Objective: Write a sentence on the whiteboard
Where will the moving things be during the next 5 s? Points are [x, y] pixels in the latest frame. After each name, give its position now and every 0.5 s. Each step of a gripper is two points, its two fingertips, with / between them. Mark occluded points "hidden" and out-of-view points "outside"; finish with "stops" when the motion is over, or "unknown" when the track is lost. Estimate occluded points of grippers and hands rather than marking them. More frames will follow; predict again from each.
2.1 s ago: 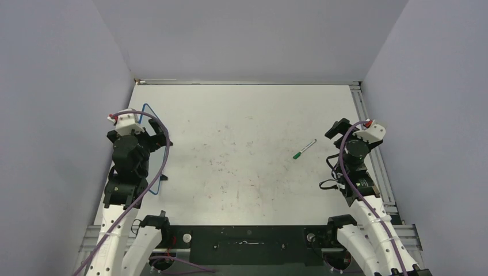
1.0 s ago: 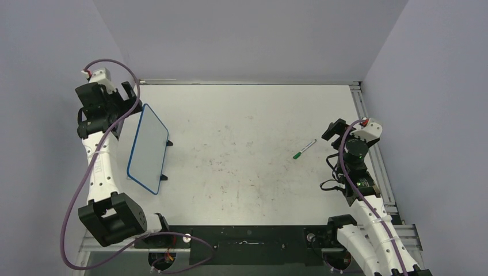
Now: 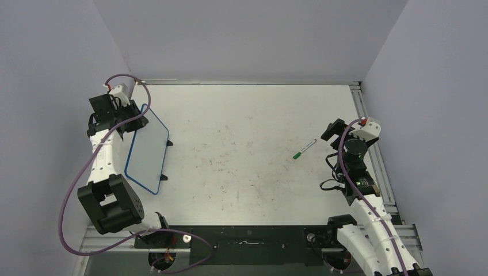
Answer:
blue-framed whiteboard: [149, 150] [149, 150] [151, 150] [153, 150] [162, 148] [165, 147] [161, 152] [157, 154] [155, 158] [153, 161] [152, 163]
robot's left gripper: [143, 122]/[147, 120] [144, 121]/[146, 121] [144, 120]/[146, 119] [146, 121]/[148, 120] [168, 116]/[170, 116] [167, 118]/[169, 118] [152, 123]/[154, 122] [143, 127]/[145, 126] [135, 134]/[137, 133] [128, 139]/[129, 138] [129, 140]/[131, 139]
robot's right gripper: [331, 124]/[353, 134] [331, 124]/[353, 134] [331, 124]/[353, 134] [331, 124]/[353, 134] [331, 124]/[353, 134] [331, 124]/[353, 134] [331, 124]/[353, 134] [331, 124]/[353, 134] [331, 124]/[353, 134] [331, 124]/[354, 134] [307, 126]/[329, 127]

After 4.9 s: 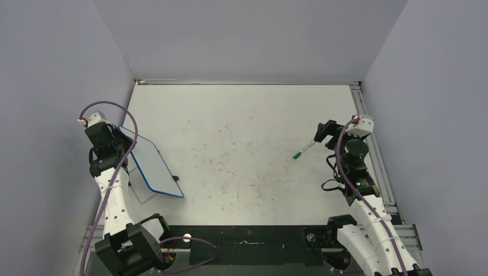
blue-framed whiteboard: [152, 163] [153, 164] [170, 161] [196, 157] [209, 159] [210, 159] [211, 158] [213, 157] [214, 157] stops
robot's left gripper: [129, 140]/[130, 139] [133, 140]/[134, 139] [158, 132]/[159, 131] [200, 124]/[202, 124] [212, 129]/[213, 129] [206, 133]/[208, 132] [202, 135]/[204, 134] [200, 137]/[202, 136] [200, 137]/[201, 136] [196, 137]/[210, 131] [173, 134]/[192, 123]
robot's right gripper: [319, 124]/[342, 129] [281, 137]/[302, 132] [276, 139]/[297, 133] [278, 139]/[299, 134] [280, 138]/[302, 134] [280, 138]/[302, 134] [229, 168]/[249, 153] [200, 192]/[223, 174] [209, 185]/[214, 182] [221, 179]/[224, 177] [231, 175]/[233, 174]

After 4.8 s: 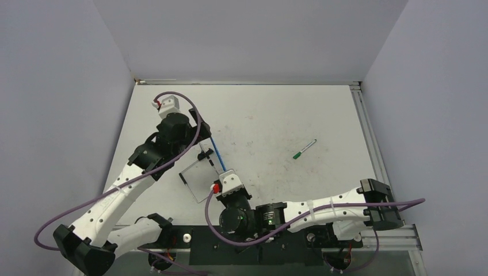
robot's left gripper: [187, 134]/[207, 126] [175, 145]/[189, 136] [193, 153]/[204, 145] [198, 150]/[205, 145] [203, 149]/[207, 146] [205, 147]/[207, 146] [197, 147]/[201, 145] [189, 149]/[195, 144] [188, 149]/[194, 144] [192, 153]/[198, 148] [199, 152]/[203, 149]

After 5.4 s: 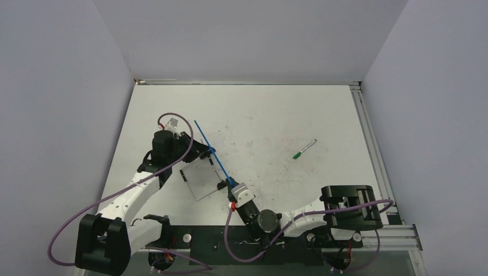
robot's left gripper: [208, 148]/[209, 147] [221, 141]/[222, 141] [237, 137]/[238, 137] [216, 135]/[225, 129] [187, 135]/[202, 129] [181, 135]/[197, 131] [199, 136]/[214, 135] [211, 142]/[216, 142] [213, 145]/[214, 145] [207, 143]/[209, 143] [205, 144]/[209, 144]
robot's right gripper: [227, 178]/[229, 177] [231, 177]/[233, 176] [240, 172]/[242, 172] [234, 168]/[237, 168] [219, 167]/[221, 167] [213, 168]/[215, 168] [214, 170]/[216, 169] [215, 170]/[217, 170] [212, 185]/[233, 178] [224, 203]/[249, 190] [242, 149]/[269, 140]

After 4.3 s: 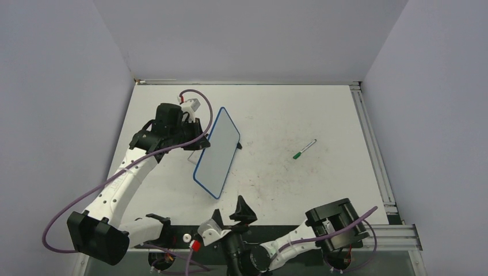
robot's left gripper: [208, 144]/[209, 144] [207, 144]/[209, 144] [200, 144]/[209, 145] [194, 162]/[202, 164] [197, 164]/[198, 165] [197, 151]/[199, 151] [199, 146]/[200, 147] stops
robot's right gripper: [217, 207]/[239, 194] [228, 168]/[257, 156] [249, 151]/[274, 141] [253, 151]/[278, 142] [258, 150]/[283, 142] [259, 152]/[284, 144] stops

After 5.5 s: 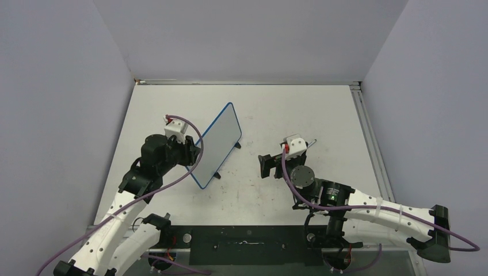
green-capped marker: [305, 149] [305, 149] [305, 149] [305, 149] [305, 149] [304, 151] [284, 131] [275, 125] [269, 135] [261, 161] [258, 175]
robot's left gripper: [191, 146]/[199, 148] [180, 128]/[203, 131] [171, 125]/[195, 127] [164, 124]/[189, 125] [165, 125]/[190, 126] [186, 115]/[208, 121] [252, 139]/[268, 149] [272, 145]/[277, 147] [263, 149]/[265, 150] [244, 176]/[245, 178] [244, 184]/[244, 187]
robot's right gripper: [260, 155]/[284, 147] [297, 133]/[319, 138] [312, 141]/[330, 151] [302, 135]/[315, 140] [306, 143]/[312, 145] [304, 145]/[306, 146] [282, 120]/[284, 120] [270, 117]/[271, 117] [269, 121]/[283, 121] [268, 144]/[284, 140] [257, 178]/[264, 175]

